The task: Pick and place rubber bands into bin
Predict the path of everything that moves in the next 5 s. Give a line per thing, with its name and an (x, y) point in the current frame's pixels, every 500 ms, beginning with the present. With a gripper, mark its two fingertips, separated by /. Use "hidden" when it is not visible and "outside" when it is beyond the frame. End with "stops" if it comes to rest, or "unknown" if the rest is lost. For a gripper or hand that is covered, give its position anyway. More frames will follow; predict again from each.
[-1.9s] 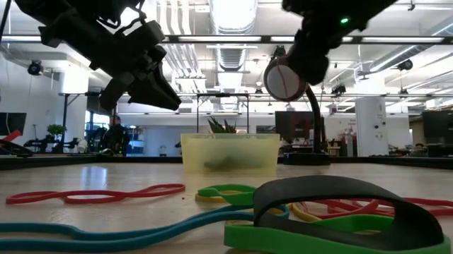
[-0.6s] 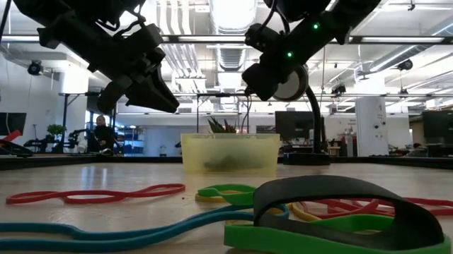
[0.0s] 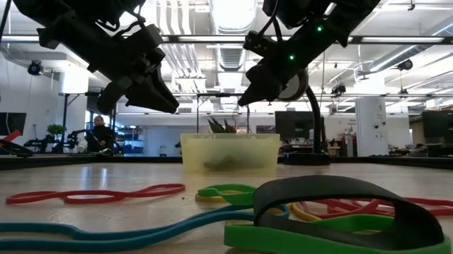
red rubber band: (244, 145) (252, 148) (258, 151) stops
red rubber band: (96, 194) (96, 194) (96, 194) (96, 194) (96, 194) (93, 192) (119, 176) (144, 159) (168, 145) (188, 138) (207, 131)
robot's left gripper: (177, 106)/(175, 110) (156, 125)/(151, 127) (141, 110)/(128, 111) (182, 154)/(171, 158) (185, 181)/(175, 185) (178, 190)/(172, 192) (174, 189)/(174, 189) (182, 137)/(182, 137) (194, 89)/(194, 89) (211, 58)/(211, 58) (218, 89)/(218, 89)
robot's right gripper: (240, 103)/(242, 102) (243, 102)/(245, 98) (258, 60)/(258, 59) (266, 44)/(265, 44) (267, 46)/(266, 45) (267, 46)/(266, 45) (267, 46)/(266, 46) (267, 47)/(267, 46) (268, 47)/(267, 47) (268, 48)/(267, 47) (270, 50)/(269, 50)

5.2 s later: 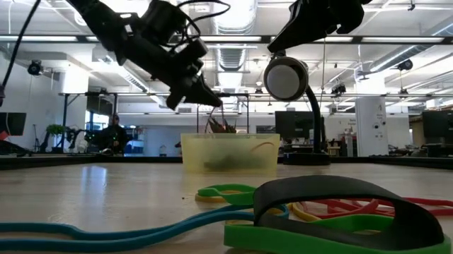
red rubber band: (215, 128) (219, 131) (217, 134) (214, 139) hidden hidden hidden hidden hidden hidden hidden
robot's left gripper: (219, 104)/(219, 104) (220, 108)/(220, 108) (220, 106)/(220, 110) (210, 117)/(209, 120) (200, 111)/(198, 114) (162, 103)/(155, 105) (146, 99)/(138, 101) (148, 102)/(139, 104) (148, 103)/(139, 105) (150, 101)/(142, 102) (152, 98)/(144, 100)
robot's right gripper: (270, 50)/(269, 50) (270, 51)/(269, 51) (270, 51)/(269, 51) (271, 52)/(270, 52) (296, 78)/(294, 78) (391, 118)/(388, 119) outside outside outside outside outside

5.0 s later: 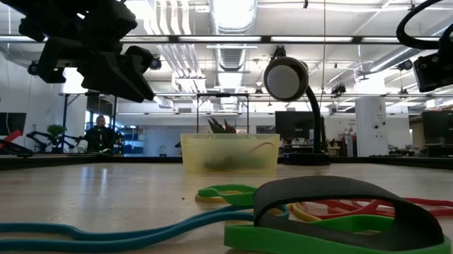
yellow rubber band: hidden hidden hidden hidden (393, 137) (299, 100) (271, 112) (260, 112) (248, 113) (243, 120) (253, 140)
robot's right gripper: outside outside outside outside (372, 98)/(372, 98) (306, 57)/(306, 57) (261, 71)/(261, 71) (245, 86)/(245, 86) (238, 80)/(238, 80) (237, 90)/(237, 90) (244, 120)/(244, 120)

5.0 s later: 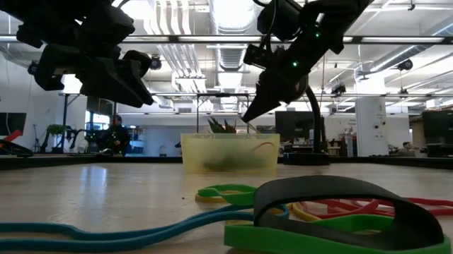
yellow rubber band: hidden hidden hidden hidden hidden hidden hidden hidden (11, 177) (58, 126) (117, 61)
robot's left gripper: (151, 103)/(143, 105) (150, 104)/(142, 106) (112, 127)/(100, 126) (20, 121)/outside outside outside outside outside (16, 167)/(16, 167) (70, 106)/(70, 106) (126, 43)/(126, 43)
robot's right gripper: (244, 120)/(244, 120) (239, 116)/(240, 115) (236, 103)/(235, 102) (243, 54)/(240, 55) (258, 13)/(254, 16) (265, 1)/(260, 4) stops

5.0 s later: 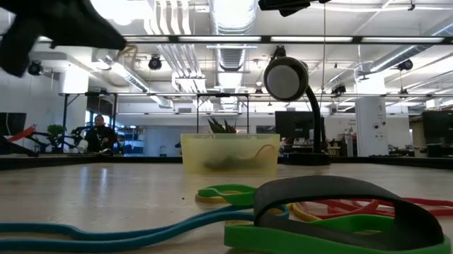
yellow rubber band: (117, 61) (145, 70) (191, 83) (208, 109) (222, 134) (226, 142) hidden hidden hidden hidden hidden
robot's left gripper: (126, 43)/(126, 43) (155, 55)/(155, 55) (199, 70)/(199, 70) (208, 96)/(208, 96) (220, 122)/(220, 122) (223, 124)/(222, 126) (211, 111)/(208, 115) (146, 78)/(139, 79) (118, 70)/(108, 71) (119, 77)/(109, 79) (121, 78)/(111, 80)
robot's right gripper: (265, 3)/(261, 6) (265, 3)/(261, 6) (268, 8)/(264, 10) (268, 8)/(264, 10) (268, 9)/(264, 11) (268, 9)/(264, 11) (270, 12)/(266, 15) (275, 80)/(270, 82) (249, 148)/(243, 149) (229, 162)/(223, 164) (231, 167)/(220, 170)

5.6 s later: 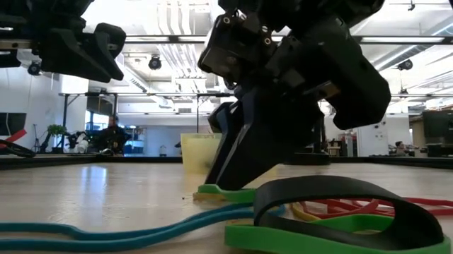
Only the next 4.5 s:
small green rubber band: (238, 193) (249, 178) (242, 161) (273, 166) (265, 176) (264, 179) (264, 179) (263, 175) (254, 141) (242, 101)
yellow rubber band: (260, 205) (259, 203) (248, 182) (251, 181) (255, 187) stops
blue rubber band: (134, 229) (134, 229) (131, 228) (110, 225) stops
robot's right gripper: (221, 196)/(212, 194) (214, 189)/(214, 188) (213, 136)/(213, 136) (254, 153)/(254, 153) (257, 166)/(254, 162) (255, 171)/(252, 165) (260, 178)/(258, 174) (257, 173)/(257, 173) (238, 141)/(238, 141) (234, 83)/(234, 83)

